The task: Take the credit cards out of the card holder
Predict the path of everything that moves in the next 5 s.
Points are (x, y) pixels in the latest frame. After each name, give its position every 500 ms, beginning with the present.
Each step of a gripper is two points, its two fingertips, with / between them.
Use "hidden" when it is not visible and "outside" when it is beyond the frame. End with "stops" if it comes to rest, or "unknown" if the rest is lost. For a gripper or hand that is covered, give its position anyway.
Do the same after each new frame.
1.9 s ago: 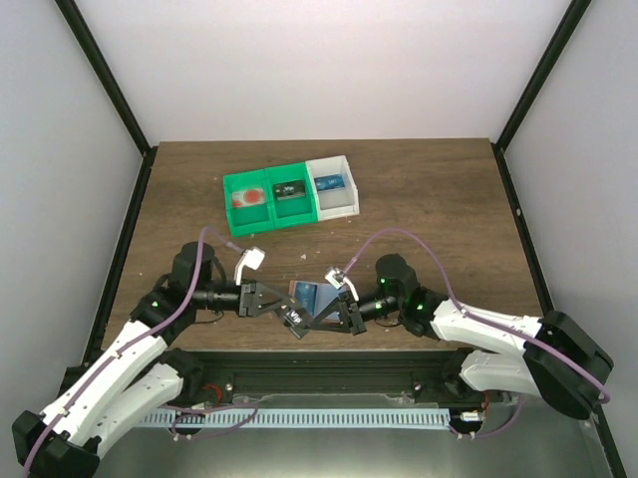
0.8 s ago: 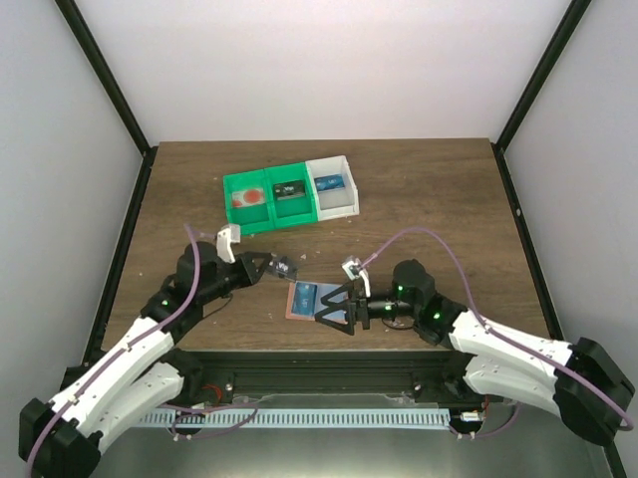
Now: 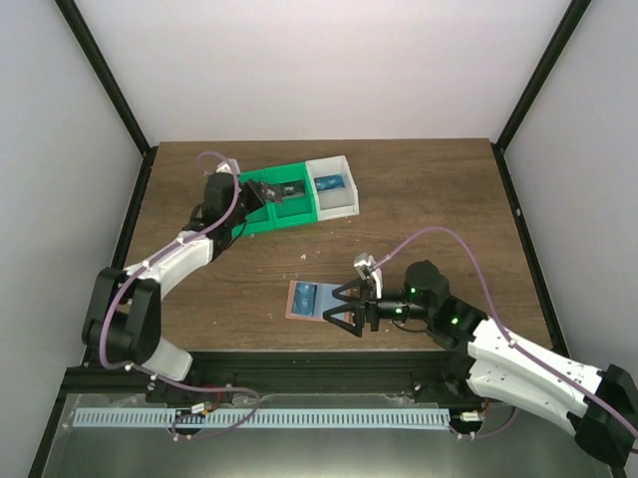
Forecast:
black credit card: (271, 193) (279, 187) (284, 186) (287, 186) stops
robot's left gripper: (260, 184)/(260, 184) (272, 177)/(272, 177) (277, 169)/(277, 169) (279, 169)/(279, 169) (282, 169)/(283, 168) (277, 161)/(289, 156) (269, 172)/(296, 162) (277, 210)/(297, 204) (283, 273)/(295, 270) (284, 296)/(291, 293) (287, 302)/(291, 300)
robot's right gripper: (324, 315)/(333, 293) (324, 313)/(335, 293) (325, 309)/(337, 291) (325, 306)/(339, 290) (326, 304)/(341, 289) (326, 305)/(342, 289) (325, 297)/(347, 290) (329, 290)/(350, 293) (322, 298)/(335, 300) (311, 303)/(321, 305) (316, 305)/(324, 306)

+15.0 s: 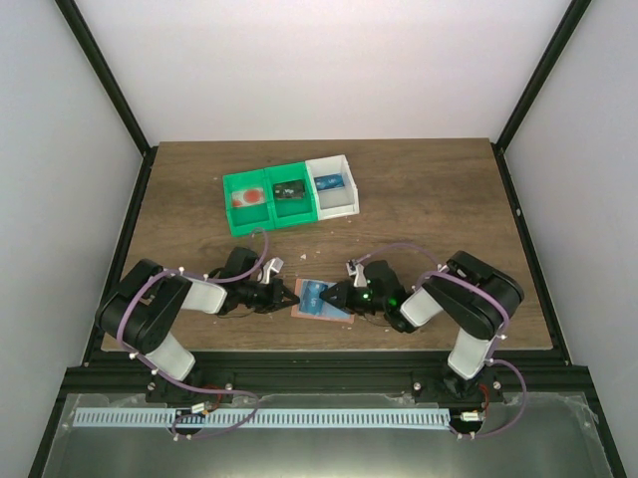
blue VIP credit card: (314, 298) (316, 298) (321, 297) (332, 292) (331, 284) (315, 295) (312, 300) (311, 300) (307, 286) (304, 271) (308, 269)
robot's left gripper: (299, 300)/(299, 300) (299, 300)/(299, 300) (299, 300)/(299, 300) (299, 299)/(300, 298) (292, 275)/(302, 272) (294, 260)/(302, 262) (300, 278)/(303, 279) (302, 285)/(302, 285) (298, 272)/(298, 272) (289, 262)/(289, 262) (289, 268)/(293, 264)
robot's right gripper: (321, 295)/(324, 297) (324, 294)/(324, 294) (329, 294)/(329, 294) (341, 288)/(341, 288) (340, 280)/(340, 280) (324, 290)/(324, 290) (322, 293)/(322, 293) (320, 293)/(320, 292) (317, 287)/(322, 289) (302, 284)/(302, 285) (304, 285)/(304, 285)

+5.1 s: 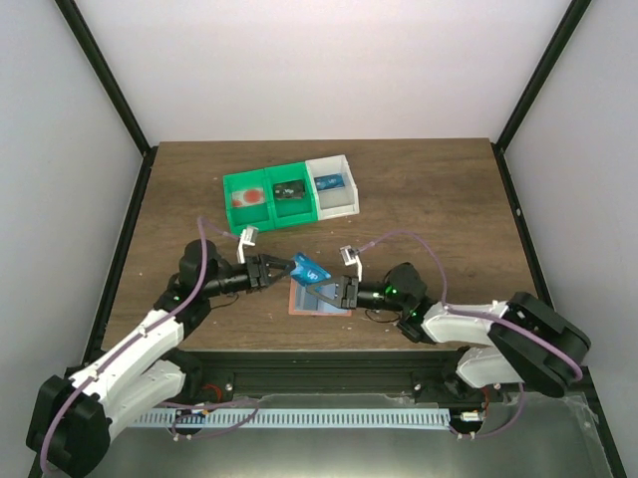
blue VIP credit card: (309, 270) (308, 295) (307, 298) (301, 276) (299, 270) (296, 268) (295, 268) (294, 267) (308, 238) (336, 185) (337, 175)
robot's left gripper: (291, 268)/(295, 265) (298, 276)/(299, 276) (299, 281)/(299, 281) (288, 263)/(288, 263) (284, 257)/(284, 257) (282, 258)/(282, 258) (281, 258)/(281, 258) (280, 255)/(280, 255) (271, 256)/(282, 249) (258, 254)/(279, 255) (257, 257)/(279, 260)
robot's right gripper: (307, 289)/(307, 289) (311, 310)/(311, 310) (311, 313)/(311, 311) (309, 294)/(309, 294) (311, 284)/(311, 284) (316, 277)/(317, 279) (315, 273)/(316, 274) (313, 272)/(313, 272) (323, 250)/(323, 250) (349, 184)/(349, 184) (348, 170)/(348, 170)

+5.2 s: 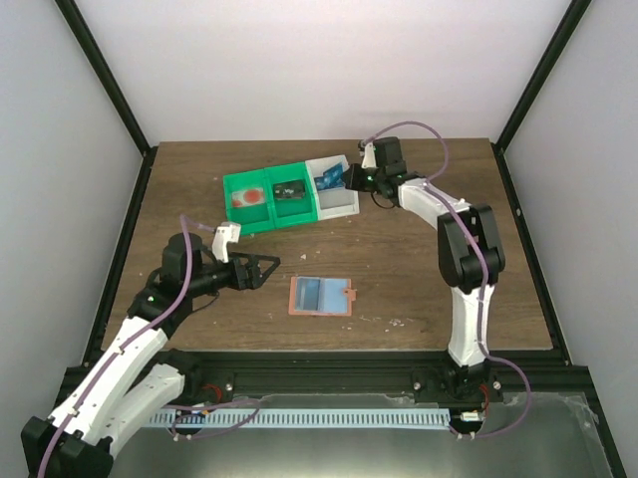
robot's left gripper: (257, 257)/(279, 260) (257, 258)/(280, 261) (258, 258)/(280, 261) (257, 259)/(280, 262) (255, 261)/(279, 260) (260, 266)/(281, 263) (269, 280)/(287, 274) (267, 281)/(284, 275) (268, 286)/(283, 279) (277, 292)/(288, 285) (279, 294)/(290, 285)
robot's right gripper: (343, 176)/(343, 176) (337, 170)/(337, 170) (335, 174)/(338, 175) (334, 165)/(339, 166) (342, 181)/(351, 184) (346, 235)/(356, 239) (313, 289)/(323, 293) (307, 291)/(318, 293) (311, 298)/(319, 299) (314, 302)/(314, 302) (307, 292)/(313, 293)

